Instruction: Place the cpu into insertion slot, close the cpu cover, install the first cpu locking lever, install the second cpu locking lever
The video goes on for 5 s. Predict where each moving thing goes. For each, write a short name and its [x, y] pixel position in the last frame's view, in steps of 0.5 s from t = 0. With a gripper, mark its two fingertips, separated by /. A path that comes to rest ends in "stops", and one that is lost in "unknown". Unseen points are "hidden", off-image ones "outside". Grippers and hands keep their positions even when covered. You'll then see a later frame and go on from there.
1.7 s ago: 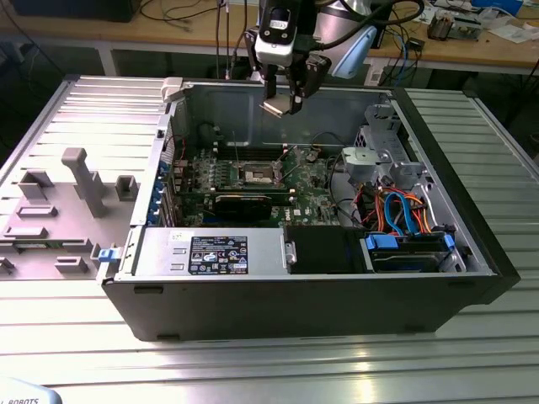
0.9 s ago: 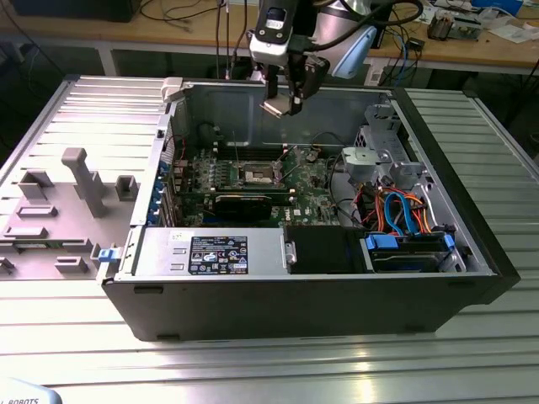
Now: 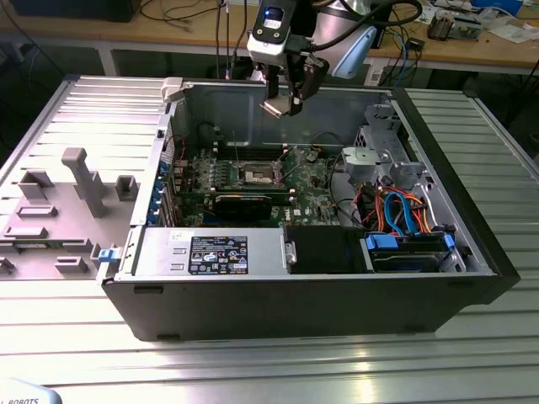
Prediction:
silver CPU chip: [277, 105] [277, 106] [278, 106] [278, 107] [278, 109] [278, 112] [278, 113] [278, 113] [277, 117] [276, 122] [275, 127]
gripper: [292, 112]/[273, 99] [292, 112]/[273, 99] [292, 113]/[275, 99] [291, 115]/[276, 100] [290, 118]/[277, 103] [289, 122]/[278, 106] [288, 123]/[278, 107] [288, 123]/[278, 107] [288, 126]/[278, 110] [286, 132]/[278, 116] [284, 137]/[277, 121]

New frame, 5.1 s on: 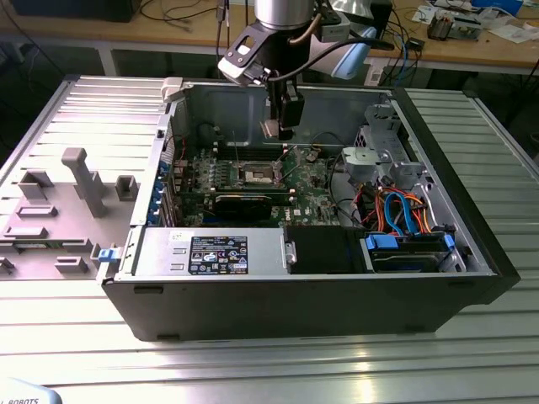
silver CPU chip: [275, 128] [275, 128] [274, 130] [273, 133] [273, 137] [272, 141] [272, 141] [272, 141] [269, 144] [266, 147] [263, 150]
gripper: [284, 137]/[277, 121] [284, 137]/[277, 121] [283, 138]/[277, 122] [281, 144]/[276, 127] [279, 149]/[276, 133] [279, 150]/[276, 134] [279, 150]/[276, 134] [279, 150]/[276, 134] [278, 154]/[275, 138] [269, 157]/[267, 141] [268, 159]/[266, 143]

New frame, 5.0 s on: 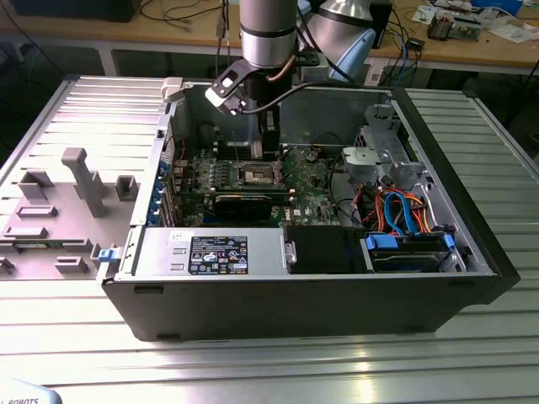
silver CPU chip: [263, 150] [262, 152] [261, 156] [260, 160] [259, 163] [259, 164] [259, 166] [259, 167] stops
gripper: [268, 159]/[266, 143] [267, 161]/[266, 145] [266, 166]/[264, 150] [264, 170]/[263, 154] [264, 172]/[262, 156] [264, 172]/[262, 156] [263, 173]/[262, 157] [263, 176]/[261, 160] [262, 178]/[260, 162] stops

